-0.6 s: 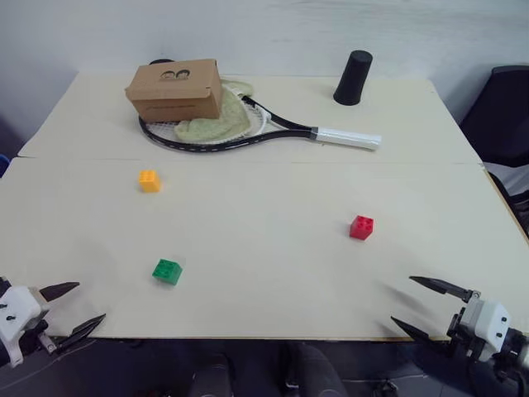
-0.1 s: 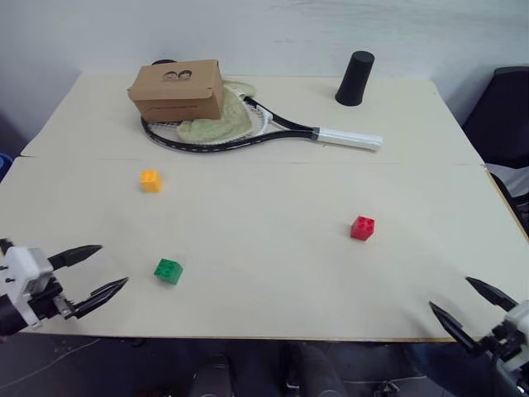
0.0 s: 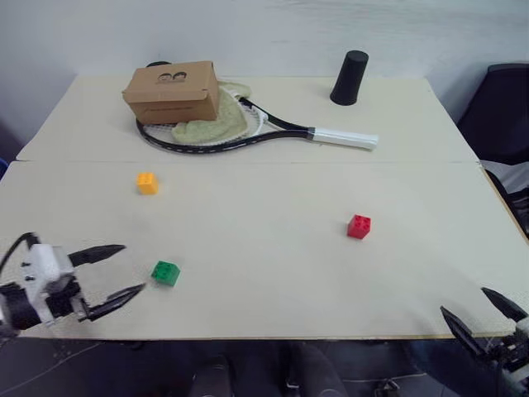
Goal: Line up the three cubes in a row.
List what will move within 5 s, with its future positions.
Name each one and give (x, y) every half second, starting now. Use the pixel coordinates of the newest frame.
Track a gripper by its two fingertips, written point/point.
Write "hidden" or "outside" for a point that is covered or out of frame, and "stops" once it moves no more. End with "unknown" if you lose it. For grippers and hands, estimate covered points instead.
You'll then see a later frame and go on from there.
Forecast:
red toy brick: (361, 227) (357, 226) (354, 224) (345, 228) (318, 252) (308, 263) (309, 264) (309, 264) (310, 264) stops
green toy brick: (167, 272) (165, 272) (162, 273) (160, 273) (160, 273) (160, 273) (160, 273) (161, 273) (175, 271) (226, 266) (259, 263)
left gripper: (126, 246)/(146, 284) (142, 242)/(160, 280) (158, 237)/(174, 277) (170, 234)/(185, 275) (167, 239)/(182, 280) (112, 264)/(135, 295) (77, 285)/(111, 300) (147, 260)/(183, 267) (169, 261)/(193, 264) (234, 256)/(239, 276) (267, 254)/(269, 274)
right gripper: (481, 288)/(441, 307) (438, 262)/(403, 273) (395, 237)/(366, 240) (352, 221)/(330, 221) (309, 243)/(305, 259) (307, 243)/(310, 281) (337, 238)/(338, 285) (336, 236)/(337, 287) (338, 239)/(339, 288) (361, 247)/(361, 296) (359, 249)/(360, 302)

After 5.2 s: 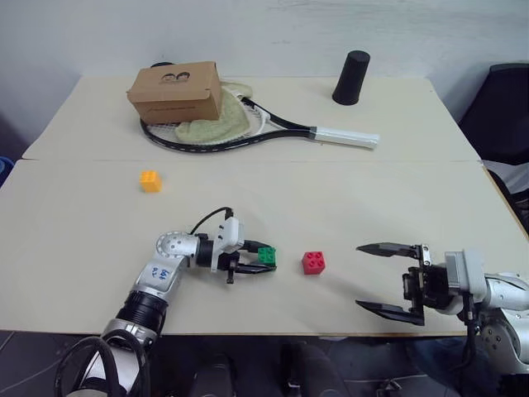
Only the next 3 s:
yellow toy brick: (150, 181) (150, 181) (155, 179) (159, 178) (153, 179) (151, 180) (173, 217)
left gripper: (274, 249)/(276, 268) (276, 252)/(277, 275) (189, 230)/(205, 241) (102, 207)/(134, 206) (108, 184)/(141, 178) (139, 174)/(161, 170) (172, 206)/(182, 217)
right gripper: (355, 248)/(355, 301) (352, 242)/(350, 294) (346, 226)/(340, 276) (340, 210)/(330, 257) (335, 206)/(324, 253) (333, 210)/(322, 257) (338, 219)/(328, 266)

